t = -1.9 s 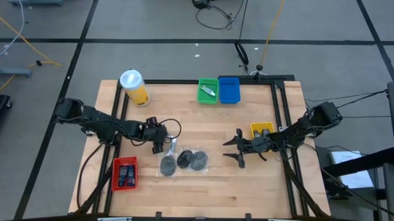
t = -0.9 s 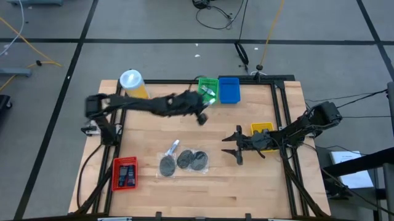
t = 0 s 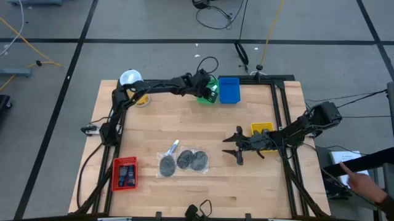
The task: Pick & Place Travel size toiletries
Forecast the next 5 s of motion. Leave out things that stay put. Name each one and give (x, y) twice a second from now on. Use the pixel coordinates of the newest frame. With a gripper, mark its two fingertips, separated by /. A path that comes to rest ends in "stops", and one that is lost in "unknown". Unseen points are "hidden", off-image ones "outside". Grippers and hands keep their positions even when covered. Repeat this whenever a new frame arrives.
robot's left gripper: (209, 93)/(210, 93) (208, 92)/(212, 94) (215, 94)/(218, 99) (194, 122)/(196, 128) (181, 143)/(182, 148) (177, 147)/(178, 152) (177, 146)/(179, 151) (177, 145)/(179, 150) (178, 145)/(179, 150) (178, 145)/(180, 150) (172, 149)/(173, 154)

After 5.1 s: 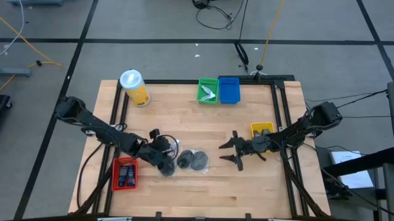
small white and blue tube: (173, 147) (173, 147) (175, 142) (184, 140) (208, 104) (212, 95) stops
robot's left gripper: (172, 145)/(173, 151) (169, 135)/(174, 143) (173, 140)/(177, 145) (187, 142)/(188, 143) (214, 103)/(215, 104) (215, 85)/(217, 87) (213, 83)/(217, 88) (195, 92)/(199, 101) (191, 142)/(192, 150) (192, 150)/(192, 156) (192, 148)/(193, 153)
robot's right gripper: (219, 157)/(218, 149) (217, 160)/(218, 151) (218, 160)/(218, 151) (221, 163)/(221, 154) (221, 163)/(221, 154) (223, 162)/(223, 153) (223, 162)/(223, 153) (223, 162)/(223, 153) (218, 162)/(217, 152) (210, 168)/(204, 158) (202, 164)/(198, 158)

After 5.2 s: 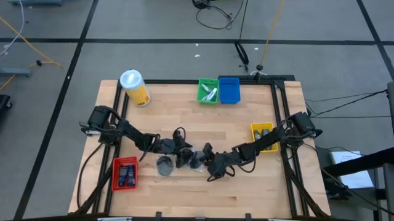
dark round pad in clear wrapper: (197, 160) (204, 161) (209, 160) (211, 157) (211, 156) (209, 155) (209, 153) (208, 149) (208, 149) (209, 144) (218, 123)
dark round pad in clear wrapper: (196, 161) (203, 162) (208, 161) (211, 159) (210, 158) (209, 157) (209, 158) (208, 163) (209, 161) stops
robot's left gripper: (193, 148)/(194, 153) (193, 149)/(194, 155) (204, 151)/(204, 159) (206, 150)/(205, 161) (206, 150)/(206, 152) (205, 154)/(205, 154) (205, 156)/(205, 156) (205, 155)/(205, 156) (201, 143)/(201, 143) (203, 144)/(204, 144) (200, 139)/(200, 140)
robot's right gripper: (201, 163)/(199, 159) (209, 163)/(209, 162) (215, 157)/(215, 157) (216, 156)/(216, 156) (216, 157)/(216, 156) (219, 158)/(219, 151) (218, 155)/(218, 151) (212, 159)/(212, 153) (217, 155)/(214, 148) (212, 151)/(210, 148) (214, 140)/(214, 140)

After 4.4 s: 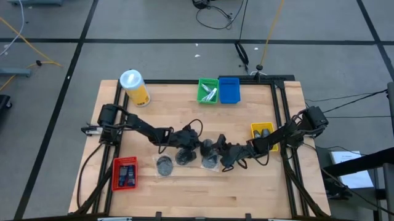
dark round pad in clear wrapper: (207, 148) (216, 127) (225, 106) (230, 91) stops
robot's left gripper: (202, 144)/(202, 144) (204, 143)/(204, 144) (194, 137)/(194, 138) (196, 137)/(196, 138) (196, 138)/(196, 138) (196, 138)/(196, 138) (196, 136)/(196, 136) stops
robot's right gripper: (212, 151)/(210, 147) (212, 146)/(212, 146) (234, 101)/(234, 101) (234, 89)/(234, 89) (232, 88)/(232, 88) (236, 83)/(239, 80) (237, 87)/(239, 84) (234, 92)/(234, 92) (231, 88)/(231, 88) (232, 84)/(232, 84) (229, 91)/(229, 91)

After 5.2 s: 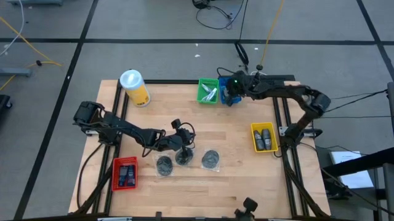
dark round pad in clear wrapper: (211, 160) (211, 160) (211, 160) (211, 160) (210, 156) (209, 153) (210, 152) (211, 151) (221, 135) (229, 105) (230, 89)
robot's left gripper: (196, 134)/(196, 134) (196, 140)/(196, 141) (202, 161)/(202, 162) (203, 161)/(203, 162) (203, 150)/(203, 151) (203, 150)/(203, 150) (203, 148)/(203, 149) (204, 148)/(204, 149) (200, 142)/(200, 143) (196, 142)/(196, 142) (197, 141)/(197, 141)
robot's right gripper: (226, 89)/(226, 89) (217, 126)/(217, 126) (224, 168)/(223, 163) (218, 170)/(215, 161) (219, 165)/(215, 158) (224, 159)/(219, 156) (221, 153)/(216, 148) (212, 153)/(210, 150) (216, 143)/(216, 142) (234, 93)/(235, 92) (230, 85)/(231, 85)

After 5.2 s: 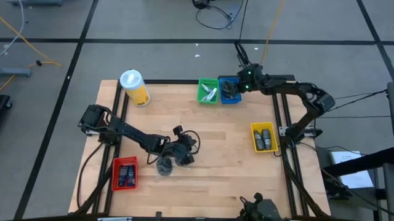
black round pad in clear wrapper: (183, 157) (183, 157) (183, 157) (183, 157) (183, 157) (183, 157) (185, 157) (188, 158) (193, 157) (197, 156) (201, 153)
robot's left gripper: (197, 141)/(197, 141) (197, 141)/(197, 142) (197, 141)/(197, 141) (197, 141)/(197, 141) (197, 141)/(197, 142) (192, 153)/(192, 153) (172, 153)/(173, 154) (180, 154)/(180, 155) (188, 156)/(188, 156) (189, 156)/(190, 156) (191, 153)/(191, 154)
robot's right gripper: (228, 87)/(228, 86) (229, 87)/(233, 85) (233, 85)/(236, 83) (231, 89)/(231, 88) (227, 84)/(227, 84) (217, 132)/(217, 132) (210, 162)/(209, 160) (198, 163)/(195, 156) (200, 160)/(196, 156) (204, 159)/(200, 155) (200, 157)/(200, 156)

